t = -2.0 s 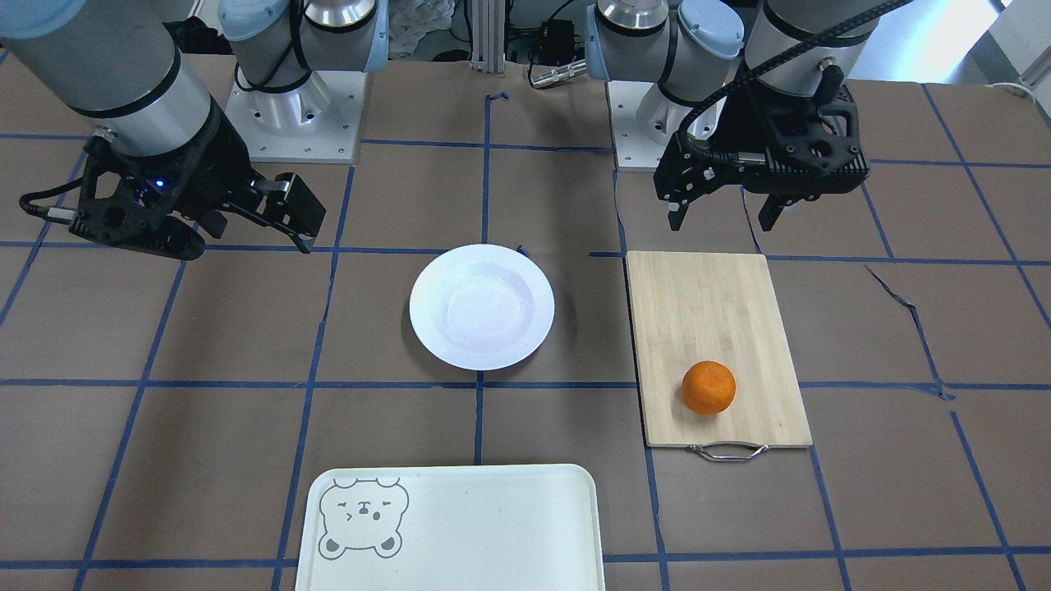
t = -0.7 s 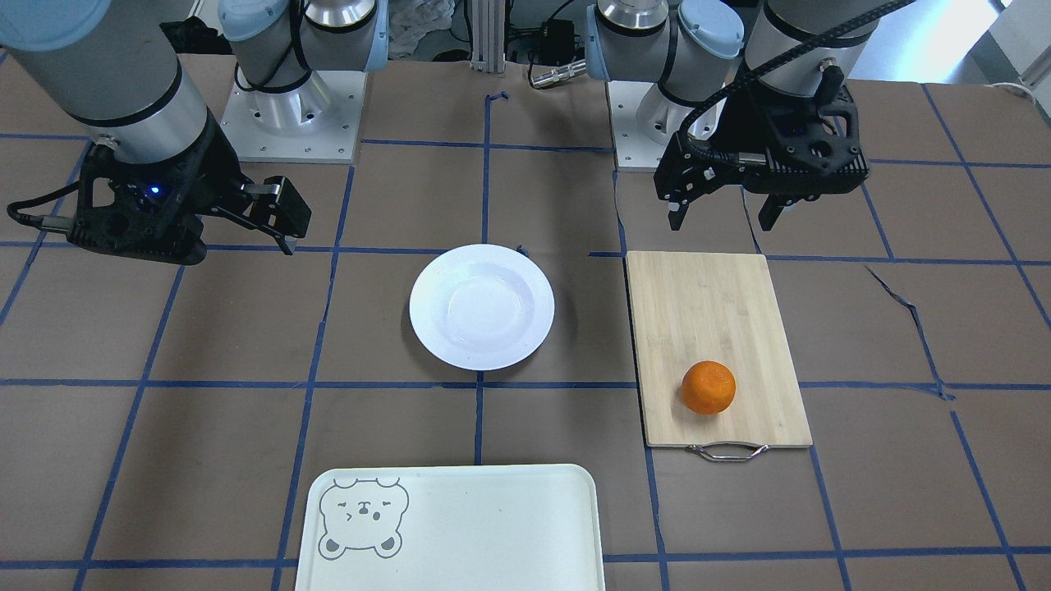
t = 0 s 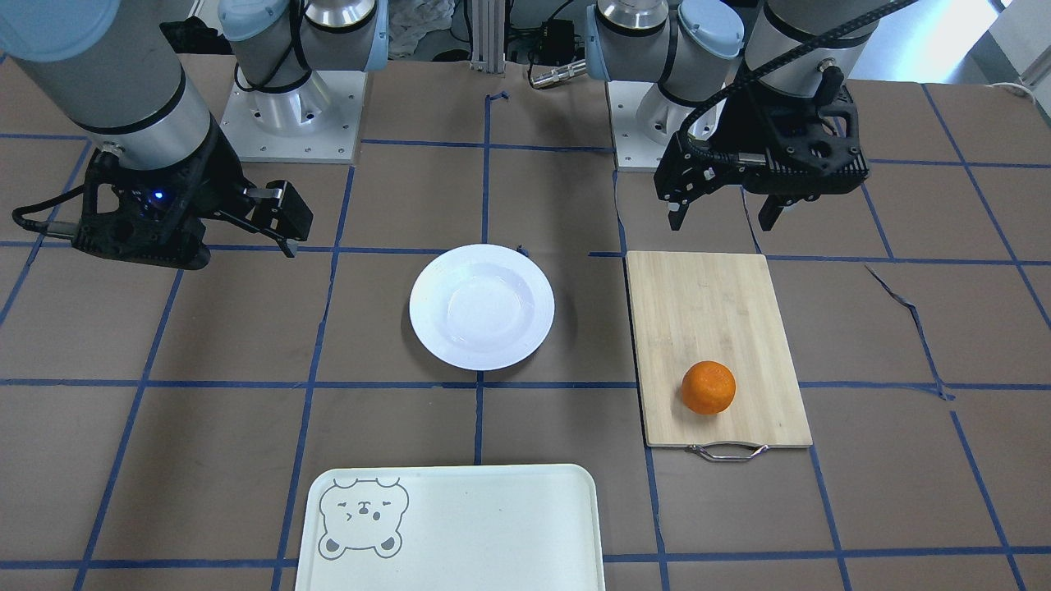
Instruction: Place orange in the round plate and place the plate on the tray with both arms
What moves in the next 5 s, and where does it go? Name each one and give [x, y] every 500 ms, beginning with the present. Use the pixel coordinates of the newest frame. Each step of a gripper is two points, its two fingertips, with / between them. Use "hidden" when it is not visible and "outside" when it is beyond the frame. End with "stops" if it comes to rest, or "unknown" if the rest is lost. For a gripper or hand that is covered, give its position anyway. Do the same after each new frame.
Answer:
orange: [708, 387] [708, 387] [708, 387] [708, 387] [708, 387] [708, 387] [676, 377] [610, 351] [530, 316] [501, 303] [501, 302]
robot's left gripper: [760, 221]/[678, 221] [769, 234]/[688, 235] [764, 318]/[685, 318] [764, 374]/[693, 377] [750, 378]/[687, 379] [734, 383]/[680, 383] [716, 381]/[670, 381] [604, 327]/[558, 331] [525, 286]/[483, 294] [526, 288]/[473, 298] [586, 303]/[522, 311]
robot's right gripper: [291, 250]/[206, 239] [293, 254]/[208, 243] [295, 257]/[211, 246] [297, 260]/[213, 249] [298, 264]/[214, 254] [298, 267]/[214, 257] [298, 268]/[214, 257] [299, 269]/[215, 258] [300, 269]/[217, 259] [301, 271]/[217, 260] [300, 278]/[218, 268]

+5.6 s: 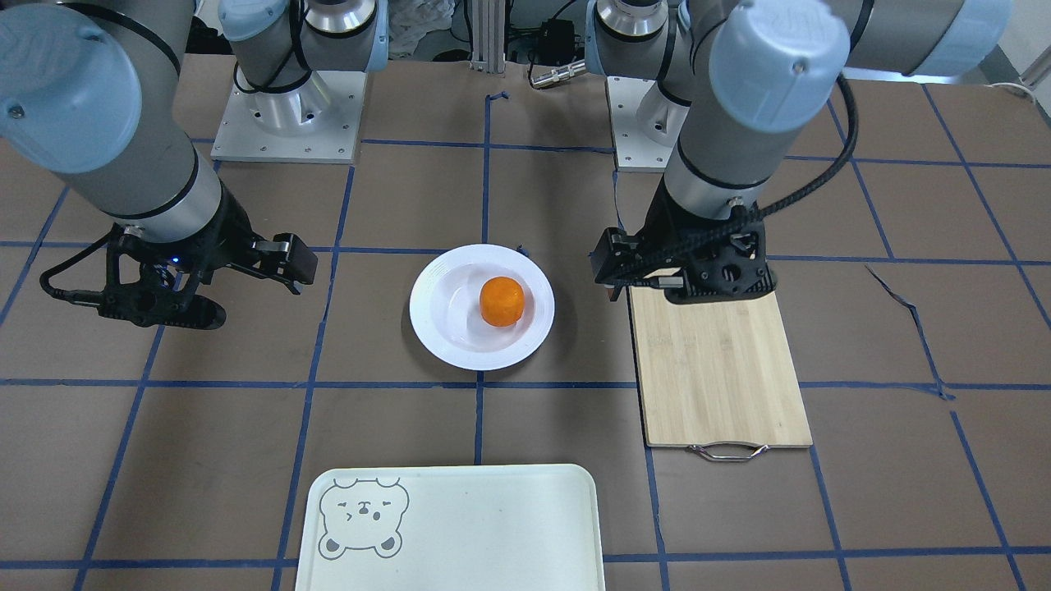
orange: [501, 300] [501, 300] [501, 300] [501, 300] [501, 300] [501, 300] [502, 300] [503, 300] [505, 304] [508, 319] [511, 335]
round white plate: [481, 307] [481, 307] [481, 307] [481, 307] [481, 307] [481, 307] [482, 307] [484, 307] [485, 309] [489, 318] [494, 326]
robot's left gripper: [699, 274]/[622, 280] [720, 252]/[636, 254] [723, 242]/[638, 244] [720, 240]/[637, 242] [720, 238]/[637, 240] [724, 241]/[642, 243] [728, 240]/[645, 243] [735, 241]/[652, 244] [742, 243]/[660, 247] stops
robot's right gripper: [299, 288]/[217, 279] [322, 320]/[247, 313] [375, 343]/[312, 341] [392, 339]/[335, 338] [436, 324]/[388, 329] [453, 317]/[409, 325] [457, 323]/[413, 332] [464, 323]/[421, 333] [471, 323]/[441, 332] [461, 328]/[452, 331] [456, 335]/[452, 336]

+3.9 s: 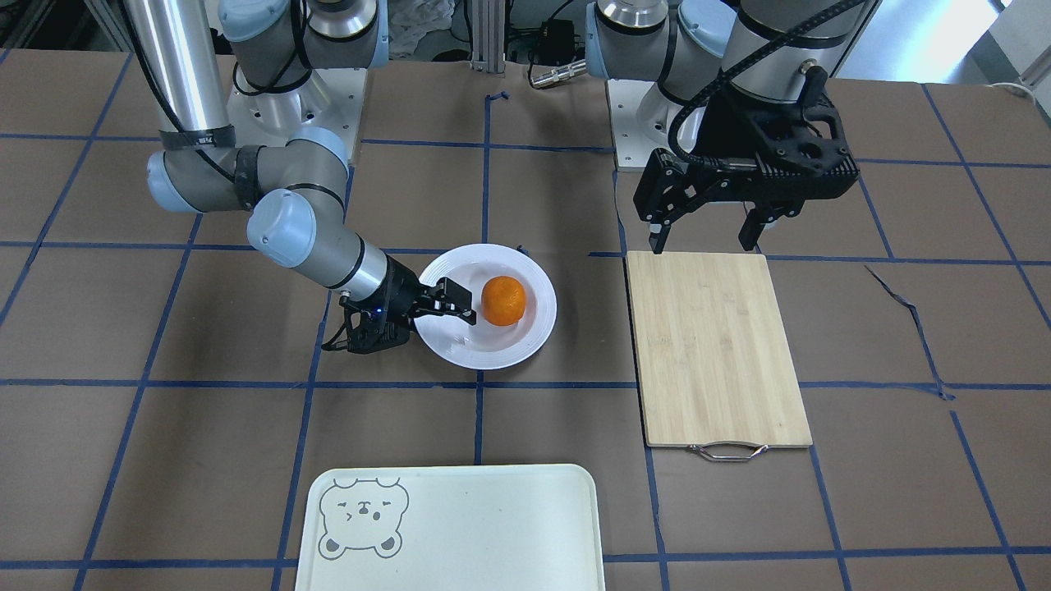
orange: [504, 300] [507, 316] [510, 332] [510, 360] [499, 433] [488, 505] [485, 536] [486, 548] stops
round white plate: [484, 307] [489, 316] [493, 325] [494, 346] [482, 415] [471, 484] [468, 512] [469, 523] stops
robot's right gripper: [473, 322]/[437, 332] [465, 326]/[449, 332] [456, 332]/[452, 334] [452, 354]/[448, 356] [427, 413]/[423, 415] [417, 496]/[413, 497] [419, 546]/[415, 547] [419, 553]/[415, 554] [419, 553]/[415, 554] [423, 552]/[385, 560] [373, 554]/[309, 563]

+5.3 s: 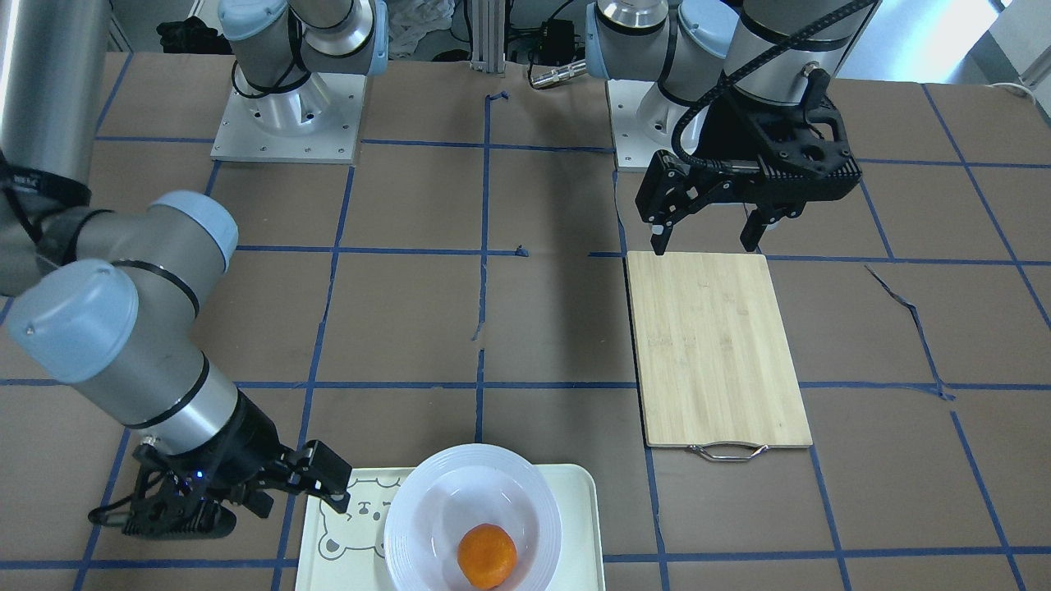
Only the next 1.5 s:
robot's left gripper: [742, 243]/[661, 248] [742, 242]/[660, 246] [741, 241]/[659, 245] [737, 225]/[654, 227]
robot's right gripper: [346, 510]/[276, 514] [308, 379]/[230, 377] [295, 281]/[214, 276] [287, 251]/[204, 243]

